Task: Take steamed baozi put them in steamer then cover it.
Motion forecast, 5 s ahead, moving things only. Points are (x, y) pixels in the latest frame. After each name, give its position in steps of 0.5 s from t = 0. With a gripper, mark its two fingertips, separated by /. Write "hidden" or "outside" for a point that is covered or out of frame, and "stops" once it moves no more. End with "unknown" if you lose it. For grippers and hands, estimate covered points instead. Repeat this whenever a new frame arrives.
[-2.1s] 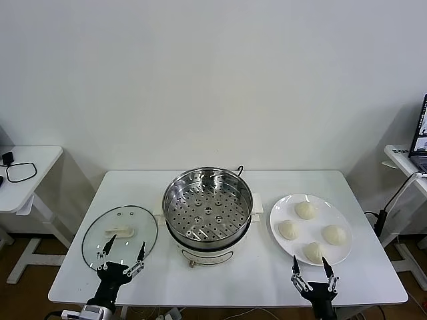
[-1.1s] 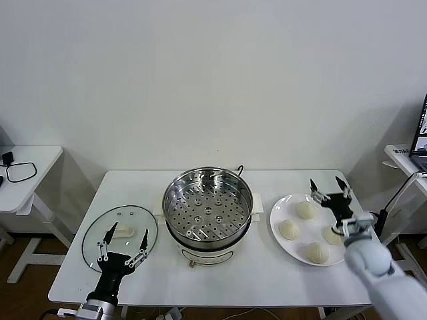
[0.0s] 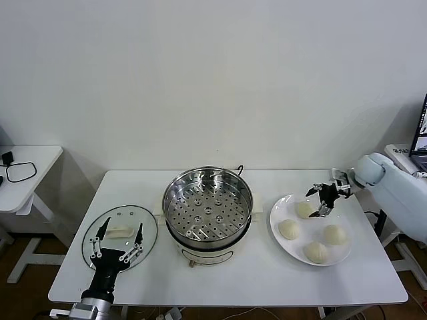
white baozi: (306, 210) (306, 210) (306, 210) (289, 182) (240, 167) (213, 184) (206, 191) stops
robot's right gripper: (310, 197)/(313, 218) (307, 201)/(312, 220) (305, 200)/(310, 215) (272, 165)/(284, 180) (225, 166)/(243, 175) (203, 185)/(222, 189) (196, 190)/(219, 194) (211, 171)/(235, 182) (275, 173)/(289, 194) (297, 208)/(306, 230) (292, 216)/(299, 238)

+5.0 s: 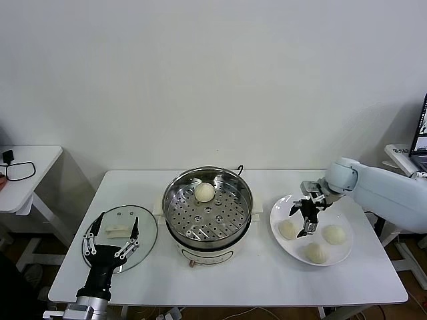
white baozi: (289, 229) (289, 229) (290, 227) (273, 191) (241, 185) (207, 200) (185, 211) stops
robot's right gripper: (292, 216)/(299, 238) (287, 220)/(293, 240) (289, 213)/(295, 230) (270, 172)/(278, 189) (213, 176)/(221, 195) (189, 197)/(195, 215) (182, 204)/(187, 222) (186, 196)/(194, 219) (251, 180)/(263, 203) (308, 212)/(322, 235) (316, 232)/(330, 255)

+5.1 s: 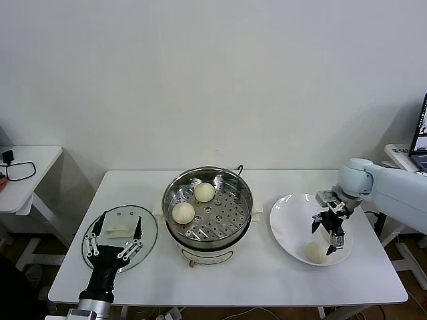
white baozi: (316, 252) (316, 252) (312, 242) (306, 224) (262, 198) (227, 200) (213, 220) (212, 227) stops
robot's right gripper: (316, 234)/(330, 257) (312, 239)/(326, 262) (313, 244)/(324, 262) (301, 217)/(313, 234) (249, 181)/(266, 194) (210, 202)/(231, 204) (204, 225)/(225, 222) (202, 232)/(227, 226) (206, 200)/(233, 202) (277, 166)/(294, 187) (321, 196)/(332, 219)

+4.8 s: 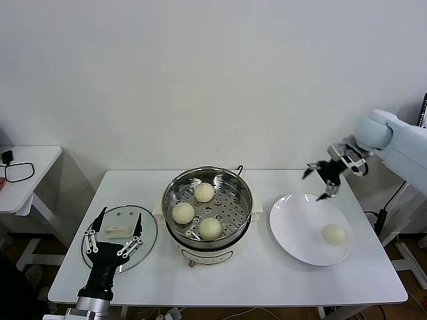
white baozi: (334, 234) (334, 234) (334, 234) (333, 232) (332, 229) (316, 207) (270, 176) (236, 184) (233, 192) (230, 199) (228, 205)
robot's left gripper: (104, 207)/(140, 213) (103, 208)/(139, 213) (102, 209)/(138, 214) (101, 209)/(138, 214) (99, 208)/(136, 213) (101, 205)/(138, 210) (103, 203)/(140, 208) (102, 203)/(139, 208) (100, 202)/(137, 207) (97, 202)/(134, 207) (96, 201)/(134, 206)
robot's right gripper: (310, 183)/(323, 206) (329, 208)/(339, 231) (331, 219)/(341, 241) (333, 225)/(343, 246) (334, 226)/(342, 243) (314, 195)/(322, 211) (263, 166)/(272, 182) (231, 181)/(240, 197) (227, 193)/(237, 208) (225, 196)/(236, 213) (221, 192)/(233, 213)

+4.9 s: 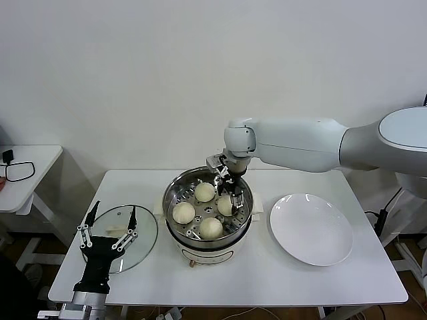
glass lid with white handle: (120, 239) (120, 239) (120, 239) (120, 239) (120, 239) (120, 239) (120, 239) (117, 237) (114, 235) (111, 233) (138, 217)
robot's left gripper: (96, 201)/(134, 206) (97, 200)/(135, 205) (94, 195)/(131, 202) (96, 200)/(125, 211) (111, 219)/(123, 233) (117, 221)/(122, 235) (116, 216)/(121, 230) (119, 209)/(123, 223) (120, 211)/(123, 220) (114, 210)/(115, 212) (99, 170)/(100, 172)
robot's right gripper: (222, 194)/(235, 214) (205, 172)/(214, 197) (226, 102)/(209, 126) (300, 123)/(273, 131) (322, 166)/(295, 168) (327, 185)/(300, 186) (327, 194)/(300, 194) (329, 198)/(302, 198) (330, 196)/(303, 196) stops

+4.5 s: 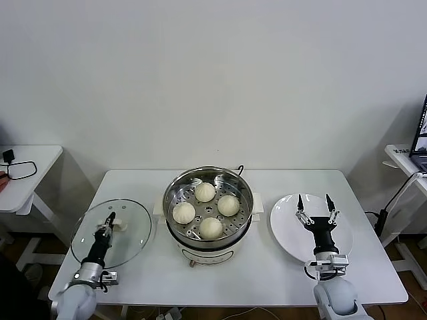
glass lid with white handle: (111, 233) (138, 217) (165, 201) (190, 195) (204, 201) (208, 200) stops
robot's left gripper: (114, 210)/(115, 212) (99, 170)/(100, 172) (148, 155)/(150, 157) (191, 165)/(191, 168) (207, 171)/(207, 174) (210, 171)/(211, 174) (212, 174)/(212, 177) (211, 175)/(211, 178) (210, 175)/(210, 182) (203, 175)/(207, 193) (172, 170)/(187, 191)

